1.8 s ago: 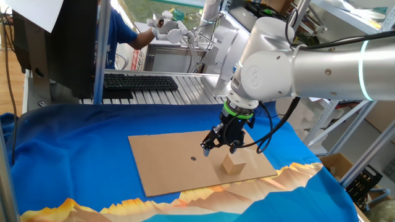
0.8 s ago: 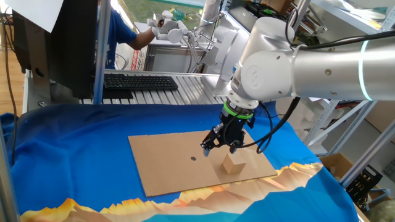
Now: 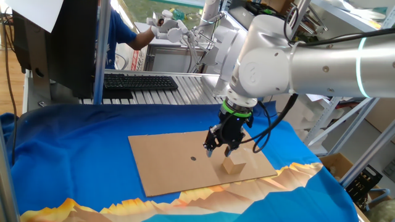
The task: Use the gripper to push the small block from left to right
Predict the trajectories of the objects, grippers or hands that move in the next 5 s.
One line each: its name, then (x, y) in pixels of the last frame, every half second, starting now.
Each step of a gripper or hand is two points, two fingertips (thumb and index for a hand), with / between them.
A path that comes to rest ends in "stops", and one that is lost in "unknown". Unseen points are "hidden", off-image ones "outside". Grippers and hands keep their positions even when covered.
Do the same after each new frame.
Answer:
hand on the right: (161, 22)/(160, 20) (159, 21)/(158, 20) (161, 21)/(159, 20) (162, 22)/(161, 20) (165, 22)/(163, 20) (173, 21)/(171, 19) (179, 21)/(177, 19) (181, 21)/(180, 19) (179, 21)/(178, 19) (171, 20)/(169, 18) (151, 21)/(150, 19)
gripper: (205, 159)/(222, 159) (209, 160)/(212, 160) (206, 162)/(206, 162) (207, 160)/(207, 160) (217, 157)/(217, 157) (228, 151)/(228, 151) (239, 143)/(239, 143) stops

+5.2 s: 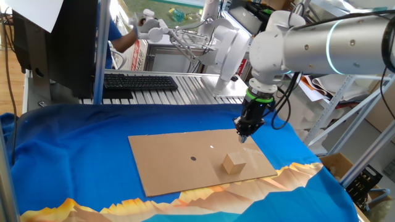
hand on the right: (143, 22)/(142, 20) (143, 22)/(142, 20) (147, 23)/(146, 21) (152, 24)/(150, 23) (155, 27)/(153, 25) (157, 30)/(156, 28) (158, 34)/(157, 32) (158, 36)/(157, 35) (158, 37)/(157, 35) (160, 27)/(159, 25) (161, 21)/(160, 19)
gripper: (240, 143)/(240, 143) (240, 143)/(240, 143) (242, 141)/(242, 141) (251, 137)/(251, 137) (254, 139)/(254, 139) (253, 142)/(253, 142) (253, 149)/(253, 149) (251, 150)/(251, 150) (250, 153)/(250, 153) stops

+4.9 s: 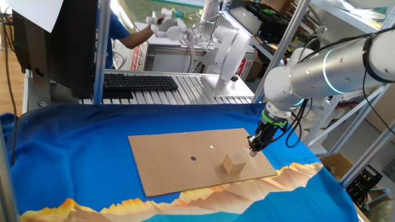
gripper: (250, 153)/(250, 153) (251, 153)/(251, 153) (248, 154)/(248, 154) (243, 157)/(243, 157) (243, 159)/(243, 159) (243, 160)/(243, 160) (242, 160)/(242, 160) (241, 161)/(241, 161) (239, 162)/(239, 162) stops

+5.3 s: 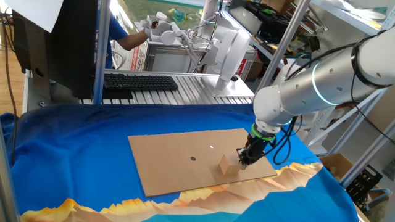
small wooden block: (230, 165) (228, 165) (225, 165) (222, 165) (220, 165) stops
hand on the right: (156, 25)/(154, 23) (154, 25)/(152, 23) (151, 25)/(150, 23) (149, 25)/(148, 23) (147, 24)/(146, 22) (146, 23)/(145, 21) (146, 23)/(145, 21) (146, 21)/(145, 19) stops
gripper: (240, 166)/(240, 166) (237, 168)/(237, 168) (235, 167)/(235, 167) (232, 164)/(232, 164) (230, 167)/(230, 167) (229, 165)/(229, 165) (229, 166)/(229, 166) (228, 164)/(228, 164) stops

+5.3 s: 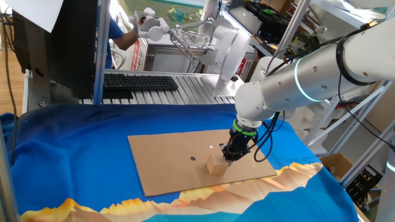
small wooden block: (217, 164) (217, 164) (217, 164) (217, 164) (216, 164) (216, 165) (214, 165) (211, 165) (208, 166) (205, 166) (204, 166)
hand on the right: (144, 20)/(143, 18) (144, 19)/(143, 17) (144, 17)/(143, 15) (151, 15)/(150, 13) (154, 14)/(153, 12) (153, 14)/(152, 12) (151, 14)/(150, 13) (149, 15)/(148, 13) (148, 14)/(146, 12) stops
gripper: (225, 163)/(225, 163) (225, 162)/(225, 162) (225, 162)/(225, 162) (225, 162)/(225, 162) (224, 163)/(224, 163) (224, 163)/(224, 163) (221, 165)/(221, 165) (216, 167)/(216, 167) (213, 170)/(213, 170) (213, 170)/(213, 170) (216, 166)/(216, 166)

